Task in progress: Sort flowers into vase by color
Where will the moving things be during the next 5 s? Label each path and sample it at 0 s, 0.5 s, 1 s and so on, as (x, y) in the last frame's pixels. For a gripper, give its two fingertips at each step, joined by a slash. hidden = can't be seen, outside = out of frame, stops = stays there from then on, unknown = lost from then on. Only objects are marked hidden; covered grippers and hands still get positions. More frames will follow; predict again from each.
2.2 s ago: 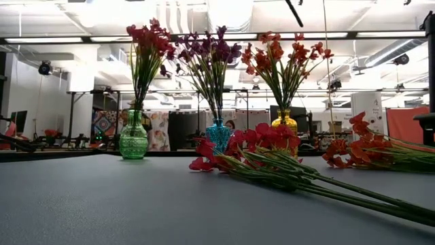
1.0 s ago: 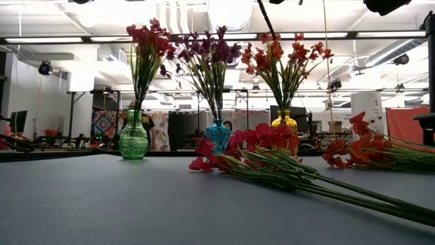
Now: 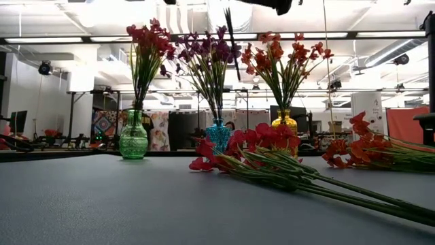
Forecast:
purple flower bunch: (232, 37) (233, 36) (239, 35) (234, 35) (216, 37) (198, 38) (200, 41) (202, 44) (203, 47) (204, 49) (205, 51)
robot's left gripper: outside outside outside outside (148, 35)/(149, 30) (135, 36)/(139, 35) (131, 41)/(134, 41) stops
robot's right gripper: outside outside/(215, 3) outside (214, 13)/(214, 13) (205, 22)/(205, 22) (186, 45)/(187, 45) (194, 60)/(195, 60) (197, 61)/(198, 61) (201, 65)/(201, 65) (201, 69)/(201, 69) (202, 73)/(203, 73)

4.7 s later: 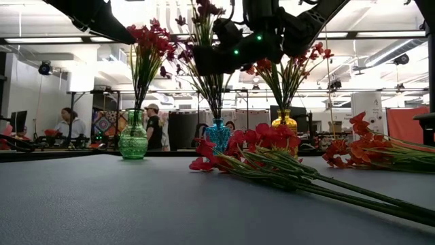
purple flower bunch: (204, 50) (206, 52) (208, 53) (209, 56) (210, 58) (211, 61) (212, 63) (209, 63) stops
robot's left gripper: (130, 42)/(134, 41) (130, 42)/(134, 42) (130, 42)/(133, 42) (130, 42)/(133, 42) (130, 42)/(133, 42) (130, 42)/(133, 42) (130, 42)/(133, 42) (130, 42)/(133, 42) (130, 42)/(133, 42) (131, 46)/(131, 43) (127, 54)/(126, 47)
robot's right gripper: (201, 70)/(201, 70) (203, 73)/(203, 73) (204, 77)/(204, 77) (204, 79)/(205, 79) (206, 84)/(206, 84) (207, 90)/(207, 89) (208, 93)/(208, 93) (206, 96)/(213, 94) (212, 89)/(222, 86) (220, 76)/(229, 74) (243, 42)/(250, 57)

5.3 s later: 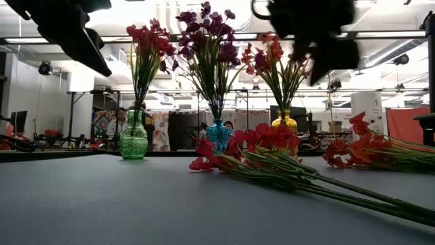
red flower bunch: (285, 169) (285, 169) (286, 169) (262, 165) (231, 136) (207, 93) (182, 49) (165, 35) (163, 37) (154, 36) (144, 35)
robot's left gripper: (109, 73)/(104, 67) (106, 64)/(101, 55) (81, 42)/(69, 25) (78, 43)/(63, 21) (83, 37)/(69, 14) outside (81, 2)/outside outside outside outside outside
robot's right gripper: (296, 61)/(309, 83) (340, 100)/(358, 117) (302, 169)/(318, 169) (294, 188)/(303, 185) (289, 171)/(289, 171) (208, 72)/(208, 73) (165, 14)/(166, 15) outside outside outside outside

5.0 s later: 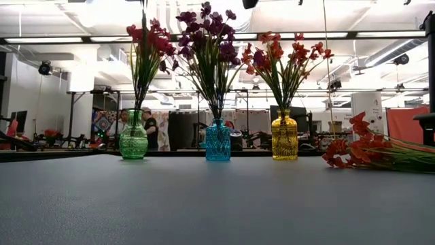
red flower bunch: (144, 35) (134, 33) (124, 33) (122, 35) (124, 38) (129, 43) (133, 48) (135, 53) (133, 55) (131, 67) (128, 75)
robot's left gripper: outside (139, 2)/(139, 2) (125, 4)/(125, 4) (121, 19)/(121, 19) (124, 35)/(124, 35) (131, 51)/(131, 51) (133, 64)/(133, 64) (132, 68)/(135, 67) (124, 75)/(132, 74) (113, 75)/(127, 74) (98, 71)/(112, 68)
robot's right gripper: outside outside (194, 2)/(197, 14) outside/(202, 10) outside/(202, 12) stops

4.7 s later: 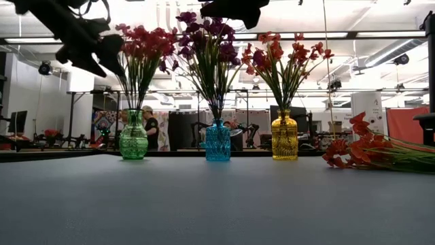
orange flower bunch: (381, 151) (381, 151) (381, 151) (381, 151) (381, 151) (381, 151) (380, 151) (372, 145) (342, 105) (298, 43) (273, 34)
robot's left gripper: (107, 75)/(122, 74) (98, 66)/(111, 61) (100, 59)/(108, 48) (96, 67)/(99, 56) (92, 79)/(91, 72) (89, 91)/(88, 87) (91, 92)/(91, 90) (92, 91)/(92, 89) (95, 89)/(96, 86) stops
robot's right gripper: (199, 1)/(202, 14) (208, 15)/(210, 27) (291, 72)/(290, 83) (382, 92)/(384, 96) (426, 103)/(429, 104) outside outside outside (365, 115)/(365, 116) (272, 14)/(272, 16) outside

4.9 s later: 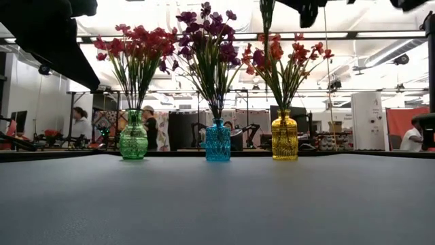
orange flower bunch: (268, 33) (290, 39) (297, 43) (295, 47) (292, 50) (290, 56) (288, 64) (286, 72) stops
robot's left gripper: (96, 88)/(97, 85) (98, 87)/(100, 84) (100, 85)/(102, 82) (102, 83)/(105, 81) (103, 82)/(106, 80) (103, 82)/(106, 80) (103, 82)/(106, 80) (103, 82)/(106, 80) (83, 91)/(77, 84) (56, 61)/(36, 44) outside
robot's right gripper: outside (293, 21)/(293, 22) (293, 34)/(294, 34) (287, 45)/(288, 45) (284, 51)/(285, 51) (281, 59)/(282, 59) (277, 64)/(284, 64) (279, 75)/(292, 74) (288, 64)/(302, 67) (301, 27)/(306, 37) outside/(320, 10)

